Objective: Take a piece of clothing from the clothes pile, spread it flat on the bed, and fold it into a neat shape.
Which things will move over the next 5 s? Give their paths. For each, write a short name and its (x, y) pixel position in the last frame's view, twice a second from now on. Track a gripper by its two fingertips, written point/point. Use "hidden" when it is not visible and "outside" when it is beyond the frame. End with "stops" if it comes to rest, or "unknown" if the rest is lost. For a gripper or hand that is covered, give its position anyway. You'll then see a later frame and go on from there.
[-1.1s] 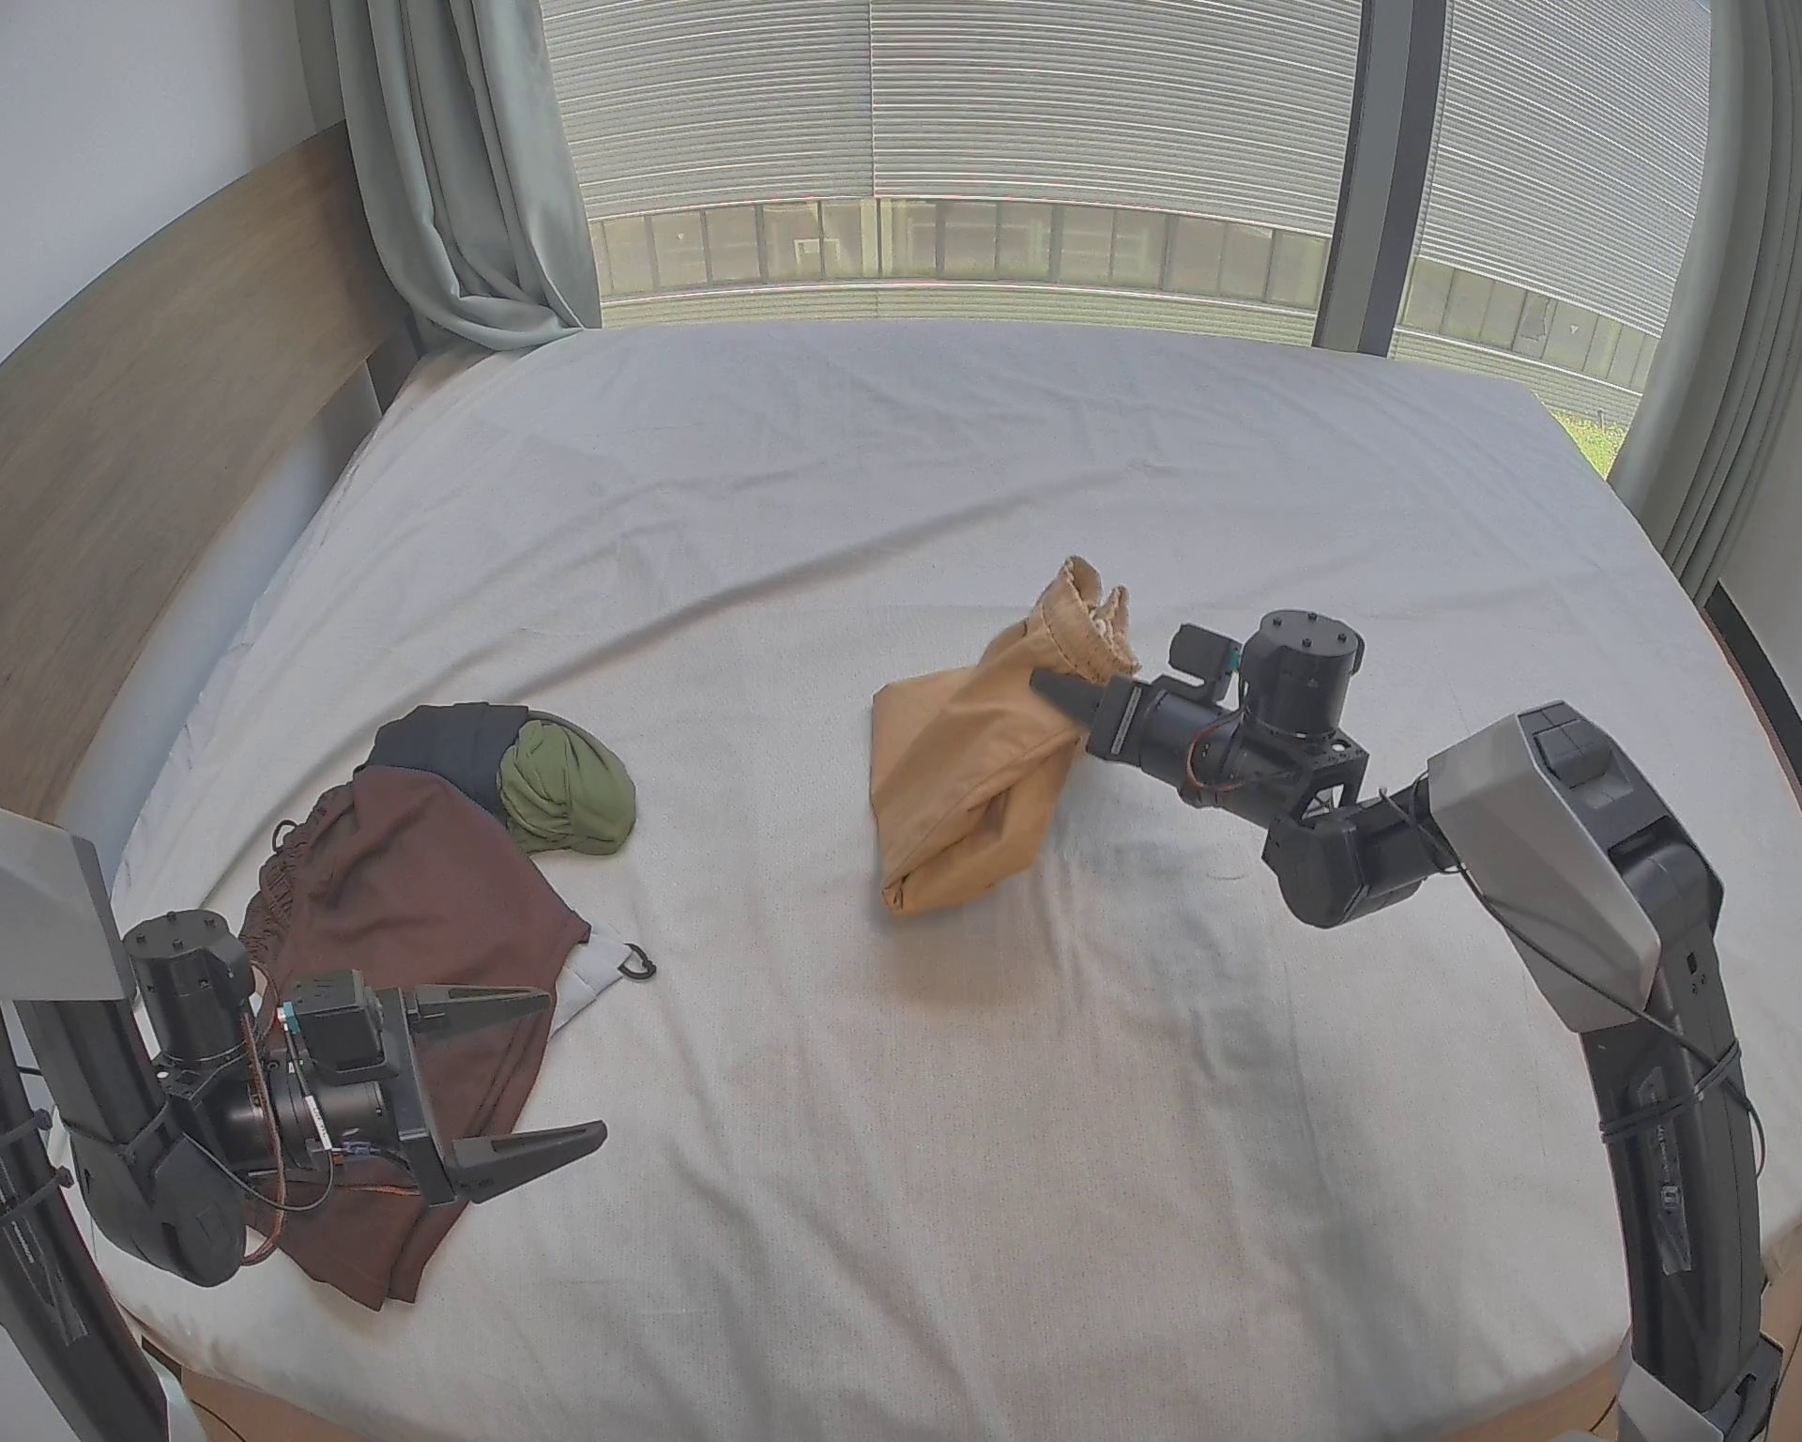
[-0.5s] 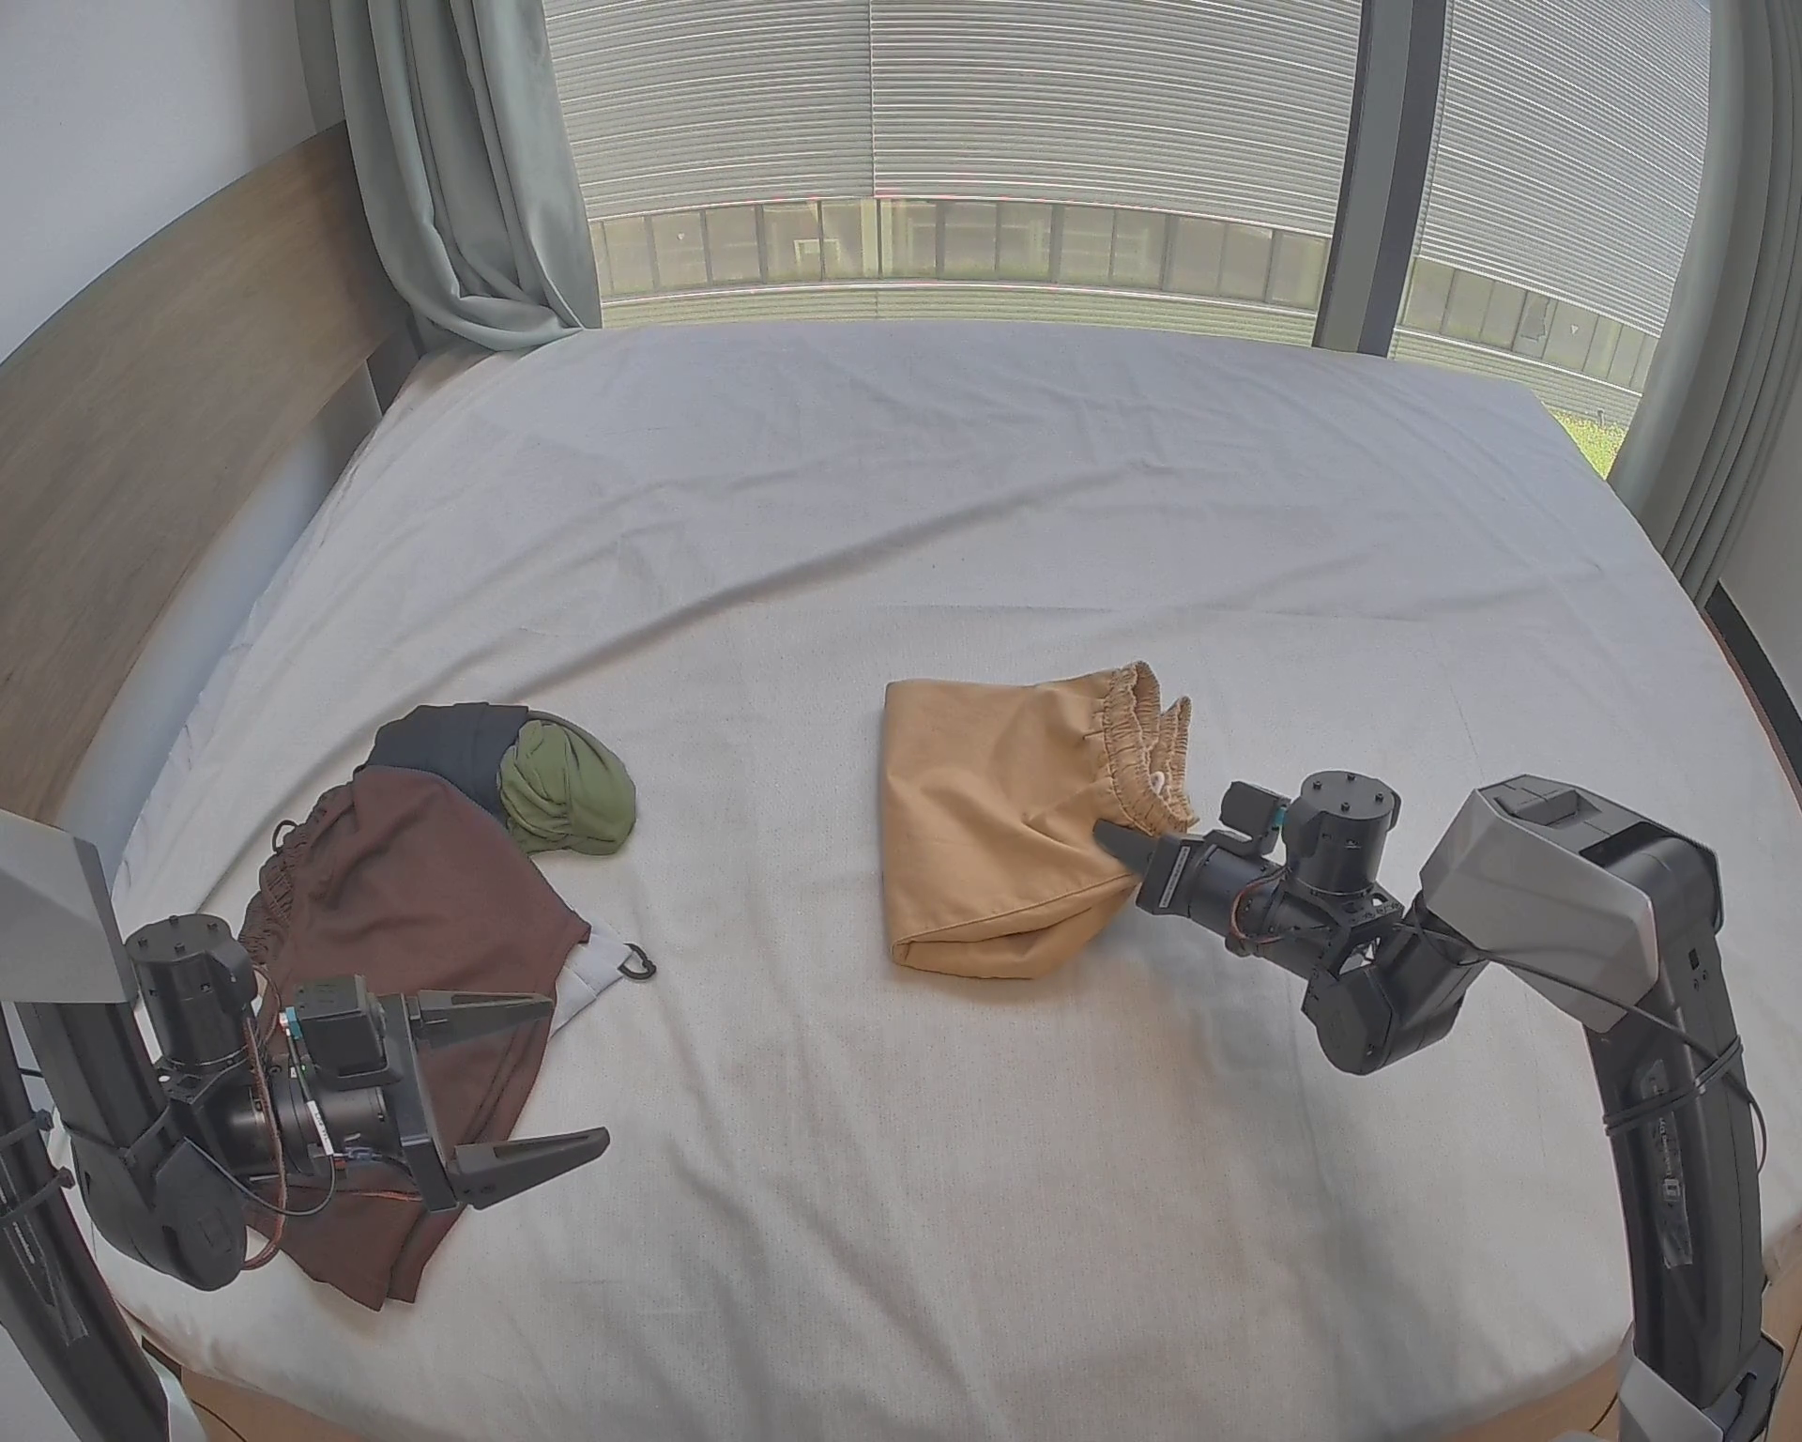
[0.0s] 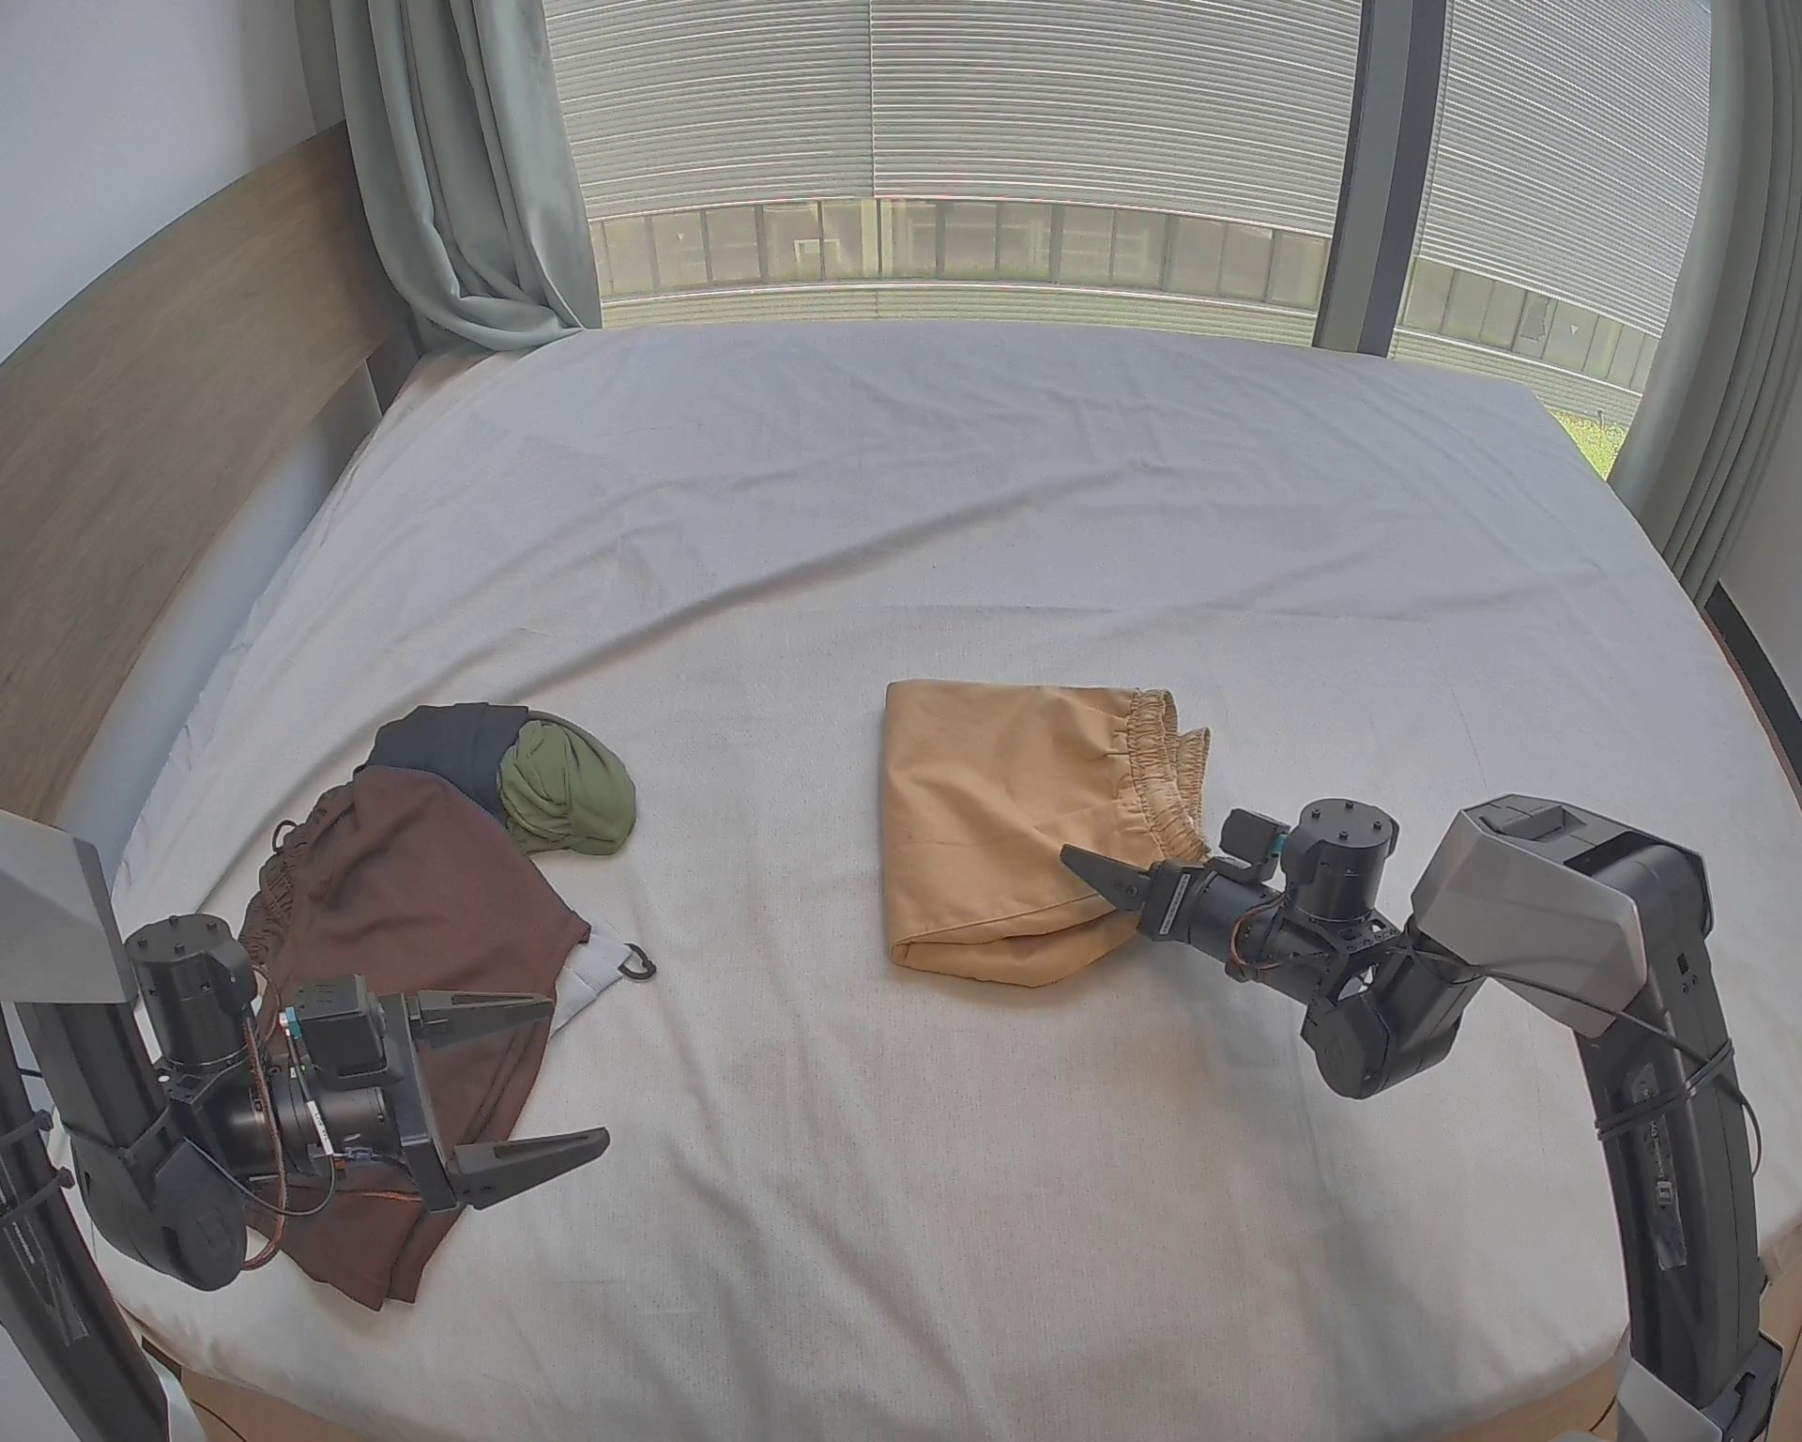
robot's left gripper: (546, 1004)/(598, 1133) (542, 1001)/(594, 1128) (541, 1000)/(593, 1127) (542, 1004)/(593, 1130) (544, 1017)/(596, 1142) (545, 1026)/(596, 1149) (553, 1013)/(603, 1152) (642, 1080)/(664, 1337) (401, 1179)/outside (196, 1242)/outside (104, 1198)/(228, 1303)
robot's right gripper: (1070, 850)/(1144, 856) (1099, 974)/(1180, 971) (1013, 991)/(1099, 969) (1049, 727)/(1121, 747) (1098, 816)/(1166, 839) (1111, 845)/(1179, 866) (1187, 762)/(1269, 756) (1426, 803)/(1519, 741) (1689, 901)/(1759, 810) (1668, 1190)/(1760, 1101) (1716, 1182)/(1800, 1138)

